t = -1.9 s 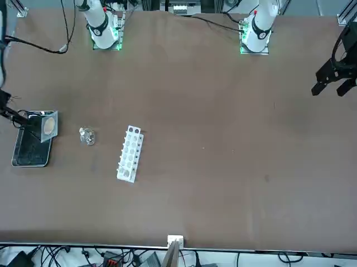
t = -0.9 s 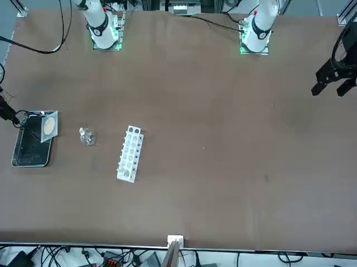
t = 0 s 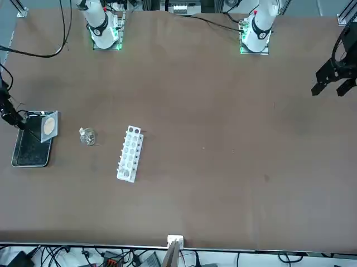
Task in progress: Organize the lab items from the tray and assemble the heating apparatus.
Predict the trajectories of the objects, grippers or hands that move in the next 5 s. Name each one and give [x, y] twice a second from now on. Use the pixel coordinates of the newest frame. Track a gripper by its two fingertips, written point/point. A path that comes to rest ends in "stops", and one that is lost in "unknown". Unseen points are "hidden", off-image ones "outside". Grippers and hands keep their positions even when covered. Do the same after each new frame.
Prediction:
left gripper: [25, 127]/[23, 130] [26, 128]/[25, 130] [27, 128]/[26, 130] [27, 128]/[26, 131] [27, 130]/[26, 132] [27, 130]/[26, 132] [27, 130]/[26, 132] [26, 132]/[25, 133] [25, 133]/[23, 135] [25, 135]/[24, 136] [27, 136]/[25, 137]

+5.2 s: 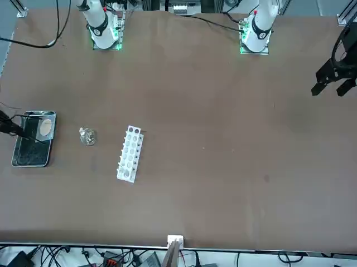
black metal tripod stand: [25, 129] [48, 128] [68, 129] [78, 133] [82, 135] [85, 138] stops
left gripper: [27, 136]/[26, 138] [49, 136]/[48, 138] [69, 137]/[68, 139] [79, 140]/[78, 142] [82, 141]/[80, 143] [85, 143]/[83, 145] [83, 144]/[80, 146] [70, 141]/[68, 144] [58, 136]/[55, 140] [52, 134]/[50, 137] [54, 132]/[51, 135]

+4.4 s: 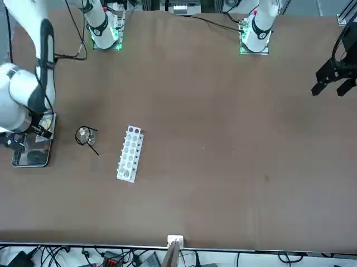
left gripper: [52, 134]/[49, 138] [53, 132]/[51, 136] [55, 130]/[53, 134] [58, 130]/[55, 133] [60, 130]/[58, 133] [60, 129]/[57, 132] [61, 130]/[58, 132] stops

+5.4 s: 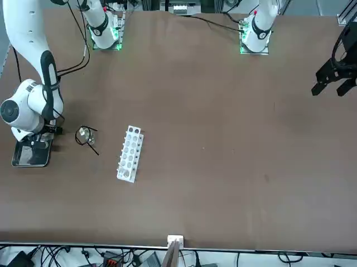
square wire gauze with white centre: [46, 128] [46, 129] [47, 130] [47, 130] [46, 131] [45, 131] [44, 131] [42, 132] [39, 132] [36, 132] [33, 132]
left gripper: [62, 130]/[61, 133] [62, 131]/[61, 133] [62, 131]/[61, 133] [61, 131]/[60, 133] [60, 131]/[59, 133] [58, 131]/[57, 133] [56, 132]/[55, 133] [52, 132]/[51, 134] [47, 133]/[46, 134] [40, 133]/[39, 135] [33, 134]/[32, 136]

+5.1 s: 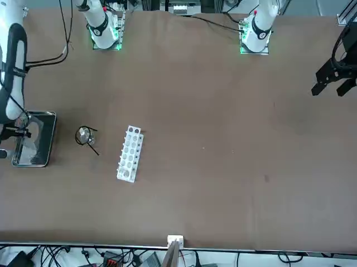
square wire gauze with white centre: [32, 132] hidden hidden hidden [65, 132] [74, 133] [78, 133] [75, 132] [77, 132] [79, 133] [80, 133]
left gripper: [31, 134]/[30, 136] [32, 136]/[32, 137] [36, 136]/[36, 137] [43, 134]/[44, 136] [59, 134]/[59, 135] [74, 134]/[74, 136] [79, 134]/[79, 136] [76, 133]/[77, 135] [78, 134]/[78, 135] [80, 134]/[80, 136] [81, 134]/[82, 136]

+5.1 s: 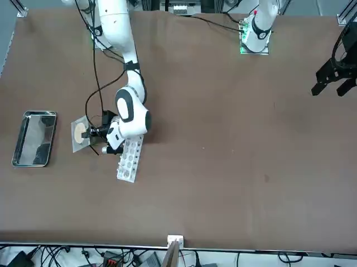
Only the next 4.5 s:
left gripper: [81, 135]/[82, 136] [83, 135]/[84, 136] [82, 134]/[85, 136] [81, 134]/[88, 136] [79, 134]/[89, 136] [78, 134]/[88, 136] [80, 134]/[90, 136] [85, 133]/[94, 136] [86, 130]/[95, 133] [83, 122]/[92, 126]

